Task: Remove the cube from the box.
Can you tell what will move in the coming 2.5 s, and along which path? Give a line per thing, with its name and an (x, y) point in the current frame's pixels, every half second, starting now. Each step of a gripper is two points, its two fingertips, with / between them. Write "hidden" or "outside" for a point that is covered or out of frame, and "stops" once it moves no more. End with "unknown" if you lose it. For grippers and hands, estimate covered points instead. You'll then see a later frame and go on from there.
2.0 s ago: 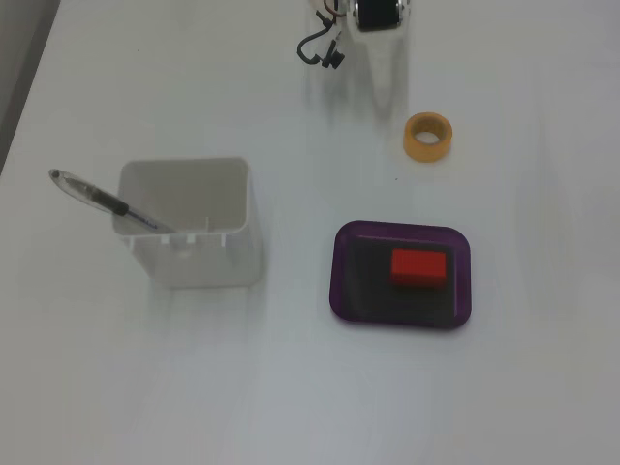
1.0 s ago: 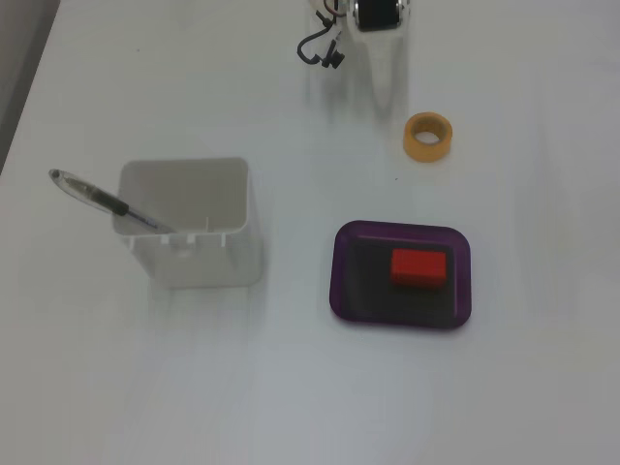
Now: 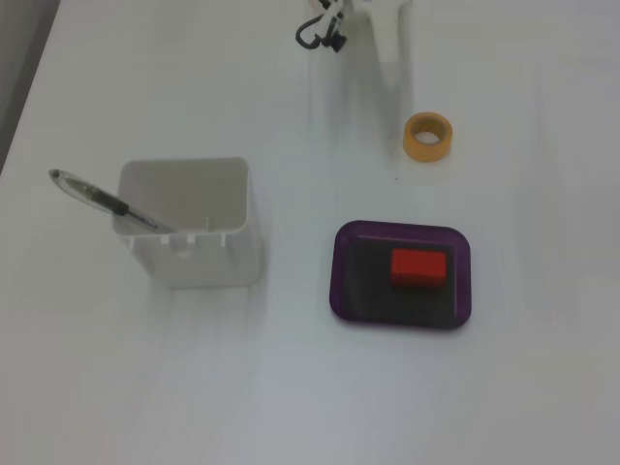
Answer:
red block: (418, 267) (418, 267) (418, 267) (419, 266) (423, 260) (427, 253)
gripper: (391, 85)/(391, 85) (407, 125)/(407, 131) (446, 241)/(451, 263) (399, 264)/(398, 288) (407, 258)/(409, 273) (418, 252)/(419, 259)

